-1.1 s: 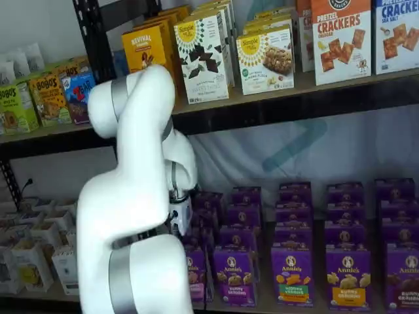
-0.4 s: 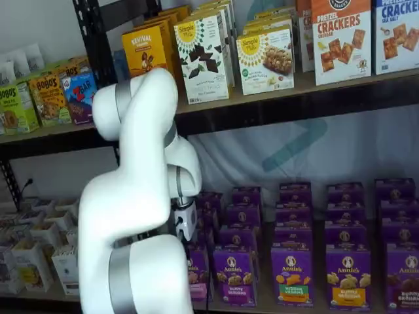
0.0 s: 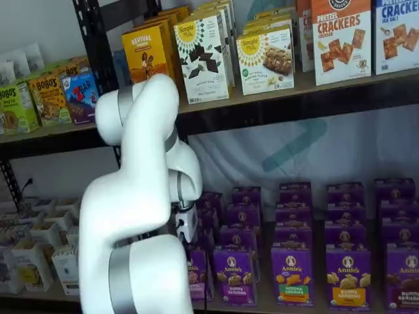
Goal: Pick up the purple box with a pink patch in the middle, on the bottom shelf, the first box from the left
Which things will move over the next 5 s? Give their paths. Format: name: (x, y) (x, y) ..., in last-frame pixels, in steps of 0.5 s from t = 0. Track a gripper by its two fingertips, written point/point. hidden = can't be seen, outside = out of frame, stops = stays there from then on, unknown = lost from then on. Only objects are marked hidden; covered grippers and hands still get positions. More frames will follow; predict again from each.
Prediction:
gripper: (187, 258)/(194, 238) (189, 260)/(195, 240) (191, 263)/(198, 244) (191, 269)/(198, 250) (192, 270)/(197, 254) (193, 269)/(198, 255) (193, 270)/(198, 256) (194, 269)/(197, 259) (194, 269)/(197, 260) stops

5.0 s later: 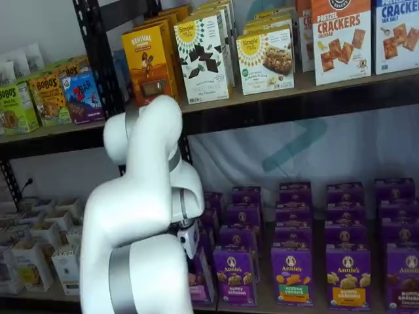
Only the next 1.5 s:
purple box with pink patch: (192, 275) (189, 274) (187, 268) (187, 260)
gripper: (194, 268)/(195, 262) (189, 267)/(191, 260) (186, 259)/(188, 252) (187, 246)/(190, 239)

